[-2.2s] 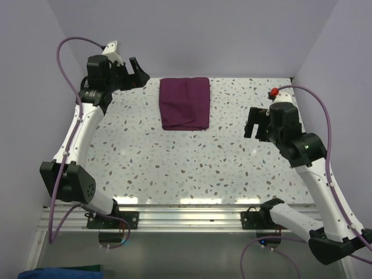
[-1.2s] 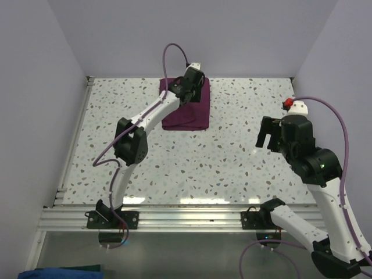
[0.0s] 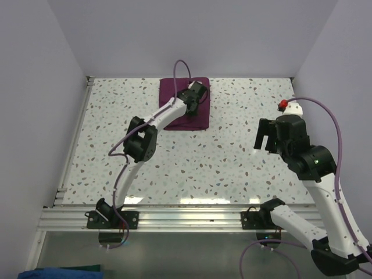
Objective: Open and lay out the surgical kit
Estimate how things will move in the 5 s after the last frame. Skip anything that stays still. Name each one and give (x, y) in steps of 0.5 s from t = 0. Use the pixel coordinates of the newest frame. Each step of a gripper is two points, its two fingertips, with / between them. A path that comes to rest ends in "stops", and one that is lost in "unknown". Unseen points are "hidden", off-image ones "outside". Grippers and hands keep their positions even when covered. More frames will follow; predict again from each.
purple cloth wrap: (185, 103) (176, 110) (172, 113) (172, 113) (172, 113) (172, 117) (185, 117) (194, 118) stops
robot's left gripper: (188, 113)/(188, 113) (130, 111)/(132, 111) (121, 136)/(140, 131) (126, 123)/(144, 120) (124, 122)/(143, 120) (127, 109)/(145, 107) (169, 110)/(184, 116) (153, 104)/(169, 108) (143, 107)/(158, 111) (152, 111)/(167, 116) (159, 109)/(168, 111)
robot's right gripper: (257, 139)/(280, 141) (233, 113)/(254, 114) (183, 113)/(201, 109) (167, 123)/(183, 119) (170, 127)/(176, 125) (188, 122)/(188, 122) (230, 113)/(230, 113) (253, 125)/(253, 125) (248, 135)/(265, 142) (252, 136)/(269, 143) (253, 138)/(270, 145)

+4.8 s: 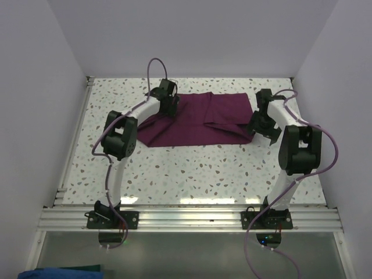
robot's left gripper: (156, 108)/(170, 112) (156, 107)/(164, 108) (106, 97)/(124, 94) (145, 92)/(162, 93) (168, 102)/(185, 105) (174, 102)/(180, 103) (171, 98)/(181, 100) (171, 99)/(181, 101) (177, 105)/(184, 107) (176, 103)/(178, 103) (173, 101)/(176, 102)
robot's right gripper: (252, 137)/(270, 145) (253, 138)/(270, 145) (254, 137)/(270, 144) (239, 108)/(256, 115) (237, 123)/(254, 130) (239, 128)/(256, 134) (233, 118)/(250, 124) (206, 102)/(223, 106) (209, 112)/(225, 115) (208, 109)/(221, 112) (212, 122)/(213, 122)

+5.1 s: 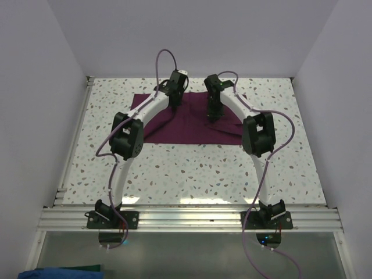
purple cloth wrap: (191, 119) (191, 118) (190, 117) (190, 119) (191, 132) (190, 152) stops
robot's left gripper: (173, 101)/(175, 101) (168, 98)/(170, 98) (150, 91)/(151, 91) (132, 105)/(133, 105) (109, 136)/(132, 147) (105, 133)/(128, 142) (143, 132)/(161, 135) (128, 108)/(146, 108) (124, 111)/(140, 108) (129, 115)/(144, 112) (133, 114)/(137, 113)
robot's right gripper: (212, 122)/(212, 122) (215, 120)/(215, 120) (227, 103)/(227, 103) (252, 126)/(252, 126) (261, 164)/(280, 172) (262, 163)/(282, 172) (246, 151)/(246, 151) (248, 124)/(248, 124) (242, 122)/(257, 131) (247, 124)/(258, 130) (252, 125)/(252, 125)

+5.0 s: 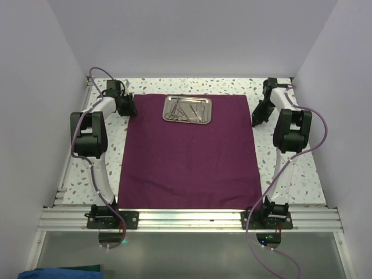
purple cloth wrap: (190, 152) (189, 151) (189, 150) (190, 144) stops
steel instrument tray: (187, 109) (188, 109) (188, 108) (187, 104) stops
steel tweezers: (184, 114) (184, 113) (185, 112) (184, 108) stops
ring-handled steel forceps: (174, 110) (174, 108) (175, 108) (174, 103) stops
robot's left gripper: (132, 115)/(137, 113) (137, 109)/(137, 109) (138, 108)/(138, 108) (137, 105)/(137, 105) (131, 104)/(140, 101) (119, 85)/(135, 80) (128, 105)/(144, 101) (126, 101)/(143, 98) (129, 76)/(145, 73) (150, 92)/(160, 84) (168, 72)/(184, 69)
robot's right gripper: (252, 126)/(252, 126) (244, 115)/(248, 119) (245, 112)/(246, 113) (243, 103)/(243, 103) (240, 102)/(252, 113) (249, 120)/(258, 127) (237, 149)/(237, 149) (238, 158)/(238, 158) (233, 134)/(249, 142) (236, 126)/(254, 133) (240, 134)/(259, 140)

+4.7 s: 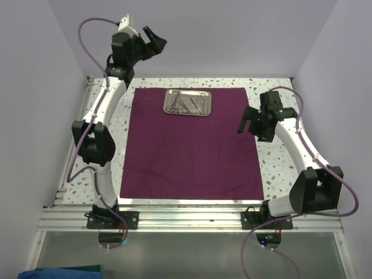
steel tweezers: (185, 107) (185, 107) (185, 107) hidden hidden hidden hidden hidden hidden (156, 145) (156, 145)
robot's left gripper: (151, 48)/(166, 42) (172, 92)/(185, 91) (179, 99)/(191, 99) (181, 110)/(196, 109) (184, 111)/(196, 110) (190, 111)/(190, 111) (183, 108)/(183, 108) (158, 108)/(158, 108) (154, 140)/(154, 140) (147, 138)/(166, 138) (165, 97)/(183, 98)
robot's right gripper: (239, 132)/(257, 140) (240, 134)/(259, 140) (240, 137)/(258, 144) (239, 138)/(258, 145) (239, 139)/(258, 145) (239, 140)/(258, 146) (240, 139)/(258, 145) (241, 134)/(259, 140) (242, 136)/(260, 142) (243, 140)/(263, 145) (244, 142)/(263, 147)

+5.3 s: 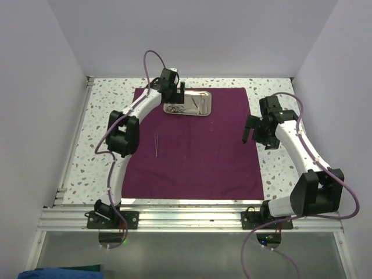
ring-handled steel forceps: (173, 102) (173, 102) (173, 102) (173, 102) (170, 103) (165, 99) (168, 124) (178, 137) (186, 147) stops
robot's left gripper: (165, 101)/(182, 101) (167, 101)/(176, 101) (170, 102)/(175, 102) (171, 101)/(173, 101) (170, 103)/(171, 103) (165, 98)/(166, 98) (167, 124)/(169, 124) (185, 139)/(187, 139) (183, 116)/(199, 115) (168, 93)/(181, 93) (167, 99)/(178, 99)
robot's right gripper: (245, 143)/(264, 149) (245, 146)/(264, 153) (246, 151)/(265, 159) (246, 153)/(265, 161) (244, 152)/(262, 159) (241, 149)/(259, 156) (245, 144)/(263, 152) (247, 159)/(266, 166) (246, 163)/(266, 169) (246, 157)/(267, 164) (245, 147)/(265, 153)

